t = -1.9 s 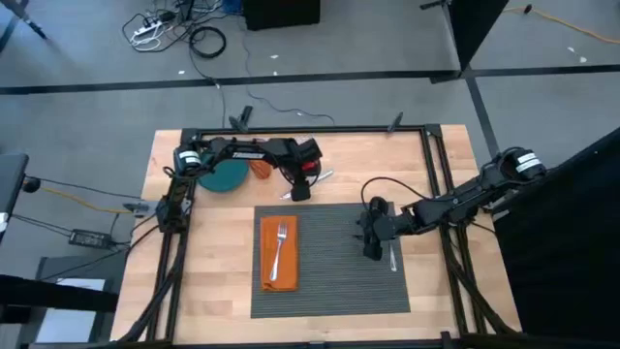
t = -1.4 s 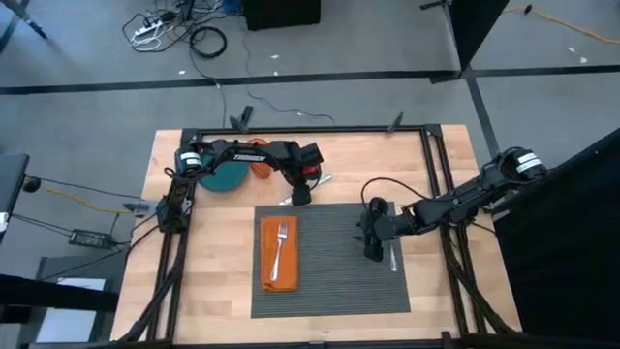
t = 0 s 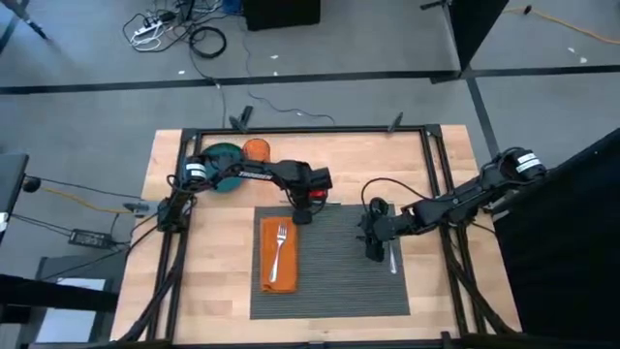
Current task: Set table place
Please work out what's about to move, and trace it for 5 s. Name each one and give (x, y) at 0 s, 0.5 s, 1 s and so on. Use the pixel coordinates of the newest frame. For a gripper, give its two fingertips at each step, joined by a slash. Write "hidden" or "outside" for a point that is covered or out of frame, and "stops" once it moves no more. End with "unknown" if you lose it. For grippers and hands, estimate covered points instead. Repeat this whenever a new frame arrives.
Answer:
silver table knife: (311, 203) (318, 210) (324, 217) (331, 223) (337, 229) (338, 231) (346, 234) (357, 239) (367, 243) (371, 247) (373, 251)
left gripper: (309, 205)/(309, 200) (316, 212)/(317, 207) (322, 219)/(323, 214) (329, 225)/(330, 220) (335, 231)/(336, 227) (335, 237)/(337, 223) (332, 247)/(335, 234) (330, 258)/(332, 249) (328, 269)/(329, 264) (330, 271)/(331, 267) (333, 271)/(333, 267)
right gripper: (356, 238)/(356, 225) (360, 239)/(361, 226) (358, 240)/(359, 226) (354, 241)/(355, 227) (349, 241)/(350, 228) (348, 238)/(349, 232) (355, 245)/(357, 240) (365, 253)/(367, 250) (374, 262)/(378, 259) (376, 266)/(380, 264) (377, 270)/(381, 267)

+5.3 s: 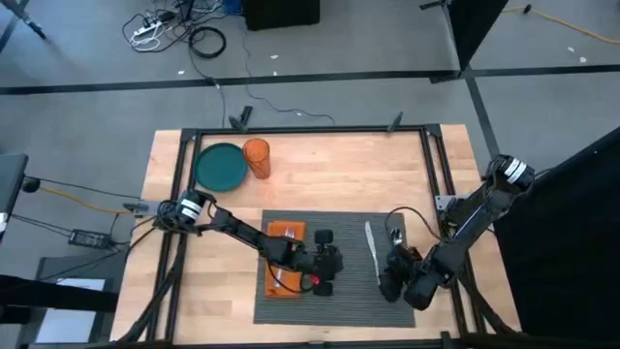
silver table knife: (374, 253) (374, 254) (375, 255) (375, 255) (379, 254) (382, 253) (383, 254) (387, 252) stops
left gripper: (334, 271)/(335, 267) (334, 271)/(335, 267) (334, 271)/(335, 267) (334, 271)/(335, 267) (334, 271)/(335, 267) (334, 271)/(335, 267) (334, 271)/(335, 267) (334, 271)/(335, 267) (303, 245)/(300, 237) (263, 211)/(257, 199) (240, 193)/(232, 180)
right gripper: (377, 271)/(382, 269) (371, 259)/(382, 256) (369, 251)/(380, 248) (370, 252)/(379, 251) (376, 252)/(382, 250) (379, 251)/(385, 249) (379, 255)/(386, 252) (381, 255)/(388, 252) (377, 256)/(384, 249) (372, 257)/(377, 246) (370, 258)/(374, 244)

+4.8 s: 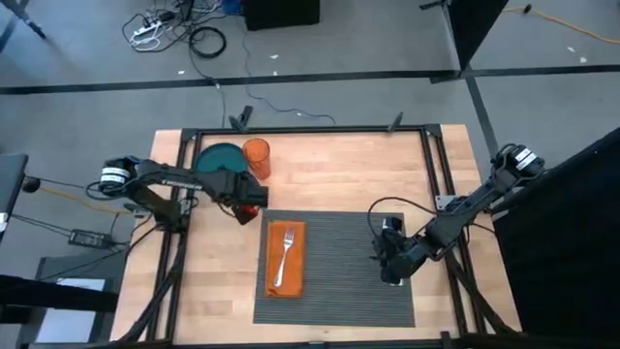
teal plate: (221, 168) (221, 168) (221, 168) (218, 174) (242, 213) (300, 241) (336, 253) stops
left gripper: (244, 194)/(236, 180) (235, 191)/(228, 180) (232, 188)/(230, 183) (232, 193)/(230, 188) (248, 235)/(247, 230) (294, 267)/(296, 262) (328, 280)/(330, 275) (326, 288)/(329, 281) (302, 291)/(306, 280) (276, 283)/(278, 279) (267, 276)/(268, 272)
right gripper: (370, 258)/(375, 244) (369, 258)/(373, 243) (368, 258)/(371, 243) (369, 260)/(371, 245) (371, 263)/(373, 248) (376, 269)/(378, 255) (387, 269)/(388, 254) (386, 271)/(388, 256) (381, 275)/(383, 263) (372, 276)/(374, 270) (369, 269)/(370, 264)

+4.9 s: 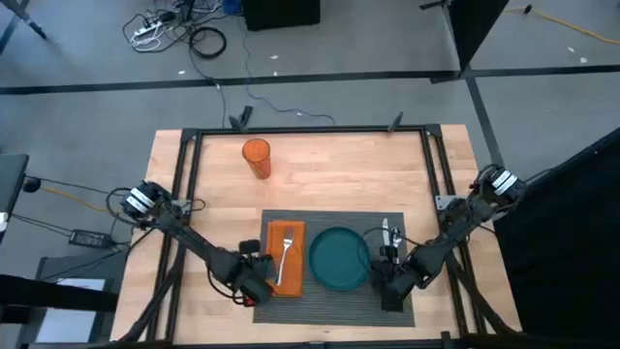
orange plastic cup: (257, 158) (257, 158) (257, 158) (257, 158) (257, 158) (257, 158) (261, 159) (294, 170) (328, 180) (337, 182) (341, 182)
silver spoon: (398, 256) (389, 249) stops
left gripper: (268, 276)/(269, 272) (261, 272)/(262, 269) (259, 272)/(260, 269) (263, 223)/(264, 213) (263, 169)/(262, 154) (260, 164)/(259, 156) (262, 163)/(261, 158) (294, 174)/(294, 169) (329, 183)/(329, 179) (338, 186)/(338, 181) (342, 187)/(342, 182)
right gripper: (370, 270)/(372, 266) (362, 265)/(364, 260) (364, 264)/(366, 258) (366, 259)/(367, 251) (363, 249)/(363, 241) (363, 248)/(363, 240) (367, 249)/(367, 238) (385, 254)/(386, 242) (394, 258)/(396, 244) stops

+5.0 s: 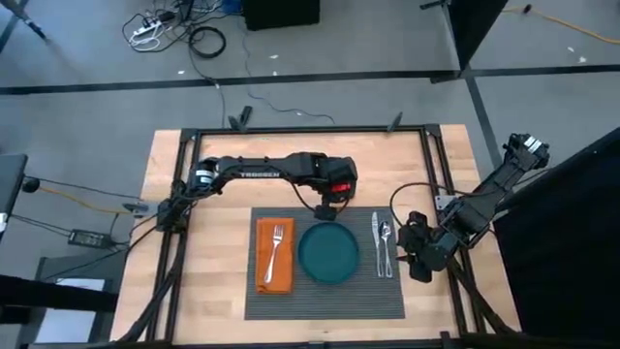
orange plastic cup: (341, 182) (345, 181) (348, 181) (348, 181) (348, 181) (348, 181) (348, 181) (351, 180) (371, 181) (383, 181) (381, 179)
left gripper: (342, 187)/(342, 182) (345, 186)/(346, 180) (346, 188)/(349, 174) (334, 178)/(335, 163) (296, 189)/(296, 178) (269, 201)/(268, 197) (264, 204)/(263, 201) stops
right gripper: (395, 259)/(397, 244) (395, 259)/(397, 244) (395, 259)/(397, 244) (394, 257)/(395, 242) (381, 241)/(382, 226) (369, 197)/(372, 190) (353, 186)/(354, 173) (352, 183)/(352, 175) (372, 183)/(372, 179) (383, 184)/(383, 177) (381, 184)/(382, 173)

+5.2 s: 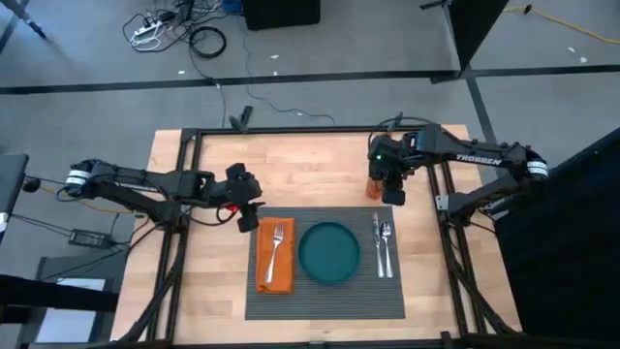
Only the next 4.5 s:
left gripper: (264, 205)/(263, 202) (257, 199)/(257, 195) (257, 206)/(257, 202) (253, 204)/(253, 201) (250, 203)/(250, 200) (247, 201)/(247, 198) stops
right gripper: (381, 184)/(382, 172) (383, 195)/(384, 187) (373, 210)/(373, 207) (376, 209)/(376, 206) (380, 208)/(380, 205) (383, 206)/(383, 203) (383, 203)/(383, 200) stops

